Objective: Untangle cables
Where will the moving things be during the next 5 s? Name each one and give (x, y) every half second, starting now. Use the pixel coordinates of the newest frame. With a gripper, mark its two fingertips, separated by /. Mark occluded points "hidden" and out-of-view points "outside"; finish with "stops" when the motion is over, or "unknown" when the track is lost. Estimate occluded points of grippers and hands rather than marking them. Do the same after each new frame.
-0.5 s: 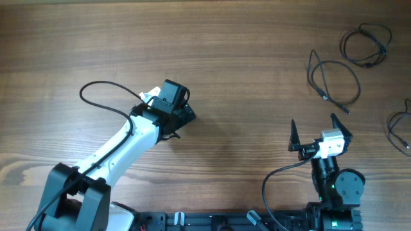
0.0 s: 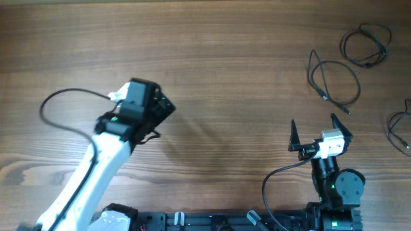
robot's left gripper: (142, 124)/(166, 103) (109, 138)/(128, 115) (117, 128)/(136, 119) (115, 124)/(145, 121) (114, 122)/(147, 123) stops
robot's right gripper: (293, 120)/(330, 114) (293, 120)/(330, 114) (293, 120)/(331, 114) (293, 120)/(331, 114) (293, 120)/(331, 114) (293, 120)/(331, 114) (293, 120)/(331, 114) (299, 118)/(336, 116) (302, 117)/(338, 117) stops

